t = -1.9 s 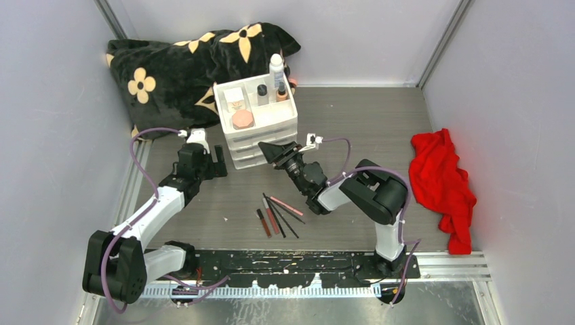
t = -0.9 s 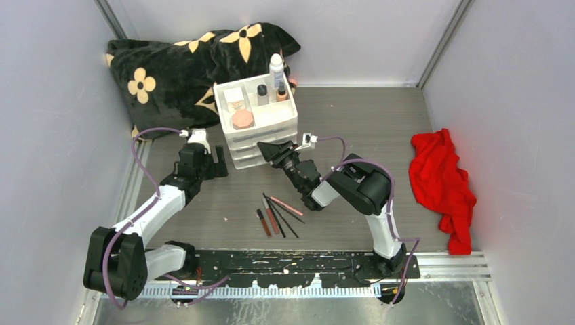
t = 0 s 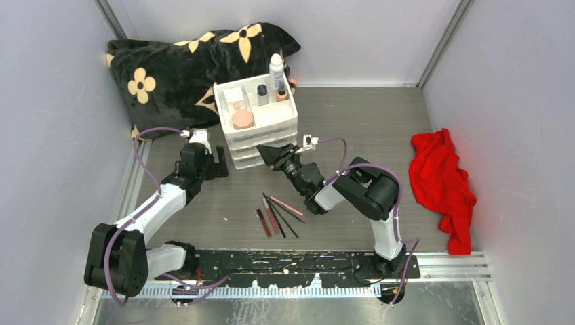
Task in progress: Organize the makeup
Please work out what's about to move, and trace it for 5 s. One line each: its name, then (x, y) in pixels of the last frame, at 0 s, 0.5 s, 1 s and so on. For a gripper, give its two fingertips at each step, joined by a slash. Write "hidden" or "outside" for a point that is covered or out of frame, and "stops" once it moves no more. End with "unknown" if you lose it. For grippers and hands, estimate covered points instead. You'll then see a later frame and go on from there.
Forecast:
robot's left gripper: (202, 168)/(225, 165) (202, 168)/(225, 165) (202, 168)/(225, 165) (202, 168)/(225, 165) (202, 168)/(225, 165) (205, 166)/(228, 164) (206, 165)/(229, 163) (207, 165)/(229, 163) (200, 160)/(223, 157) (192, 125)/(212, 121) (203, 88)/(208, 87)
robot's right gripper: (258, 145)/(263, 146) (254, 137)/(259, 138) (256, 137)/(257, 138) (261, 142)/(262, 143) (262, 141)/(267, 142) (258, 136)/(263, 138) (260, 136)/(260, 136) (270, 144)/(270, 144) (285, 152)/(287, 153) (300, 137)/(300, 138) (291, 141)/(292, 142)

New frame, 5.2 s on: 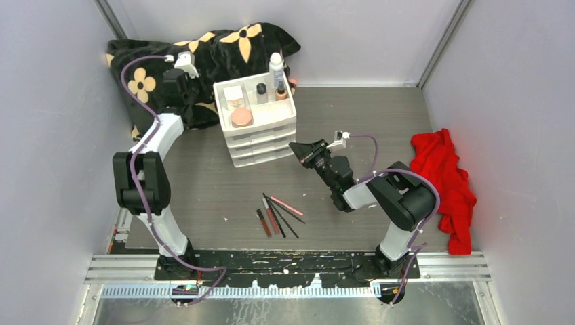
white makeup organizer: (256, 119) (260, 120) (273, 120) (273, 120) (273, 120) (274, 122) (274, 128) (268, 137) stops
clear plastic drawer: (258, 127) (261, 127) (274, 127) (274, 127) (274, 128) (275, 129) (275, 134) (270, 142) stops
robot's left gripper: (208, 87)/(211, 87) (221, 86)/(223, 86) (235, 105)/(236, 105) (213, 78)/(215, 78) (239, 75)/(240, 74) (244, 94)/(245, 94) (239, 107)/(240, 107) (228, 116)/(230, 116) (206, 122)/(217, 118) (205, 120)/(219, 116) (214, 122)/(225, 119)
robot's right gripper: (291, 143)/(291, 143) (292, 140)/(292, 140) (305, 142)/(306, 143) (314, 140)/(315, 141) (317, 133)/(318, 134) (306, 103)/(307, 103) (296, 105)/(297, 106) (284, 111)/(285, 112) (315, 113)/(326, 119) (333, 140)/(344, 146) (317, 151)/(323, 155)

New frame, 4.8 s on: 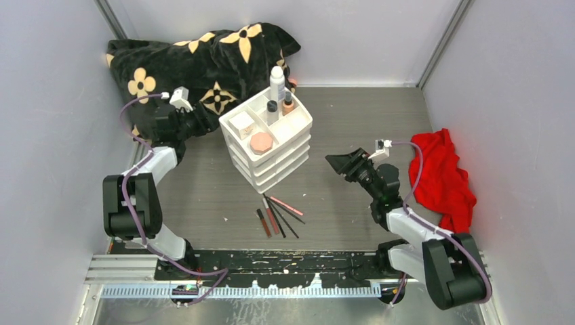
white makeup organizer: (267, 139) (267, 139) (267, 139) (266, 138) (264, 138) (266, 136) (271, 133) (275, 129) stops
clear plastic drawer: (269, 145) (269, 145) (269, 145) (268, 144) (266, 143) (268, 141) (273, 138) (277, 134) stops
robot's left gripper: (211, 121)/(223, 117) (215, 122)/(226, 118) (216, 122)/(227, 119) (216, 122)/(227, 119) (216, 122)/(227, 119) (218, 121)/(229, 118) (230, 122)/(241, 120) (232, 124)/(243, 122) (232, 126)/(243, 125) stops
robot's right gripper: (327, 156)/(334, 160) (290, 152)/(294, 155) (288, 150)/(291, 153) (285, 151)/(289, 153) (281, 146)/(284, 148) (280, 145)/(283, 147) (293, 140)/(295, 143) (297, 134)/(299, 137) (295, 130)/(296, 132) (301, 133)/(301, 134) (303, 132)/(304, 135)

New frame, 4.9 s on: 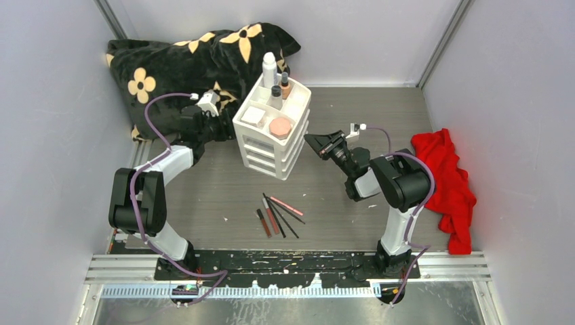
robot's right gripper: (305, 135)/(305, 137) (301, 129)/(302, 133) (299, 127)/(300, 130) (297, 123)/(297, 126) (296, 125)/(296, 125) (300, 129)/(300, 132) (296, 125)/(297, 128) (294, 125)/(295, 127) (294, 128)/(294, 129) (292, 137)/(293, 138) (295, 143)/(301, 148)

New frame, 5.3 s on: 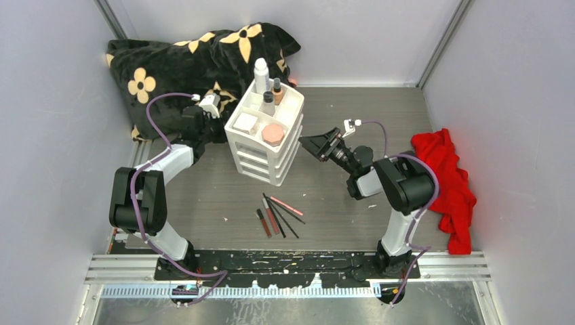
clear plastic drawer: (267, 136) (267, 136) (267, 136) (267, 136) (271, 136) (277, 137) (284, 138) (291, 138) (294, 139) stops
robot's right gripper: (299, 139)/(302, 144) (296, 132)/(299, 137) (290, 128)/(292, 131) (288, 128)/(290, 132) (291, 129)/(293, 134) (297, 130)/(299, 134) (307, 131)/(309, 136) (314, 133)/(316, 139) (321, 136)/(321, 141) stops

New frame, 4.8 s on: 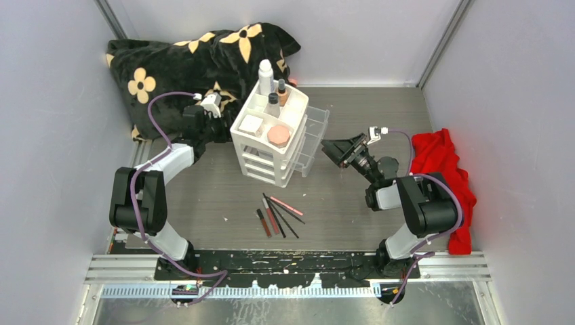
robot's right gripper: (323, 141)/(323, 147) (319, 134)/(319, 141) (314, 133)/(315, 139) (316, 132)/(316, 138) (322, 135)/(322, 141) (327, 137)/(327, 143) (324, 140)/(325, 147) (323, 145)/(324, 153) (332, 147)/(344, 143) (337, 177)/(356, 169) (343, 157)/(366, 147)

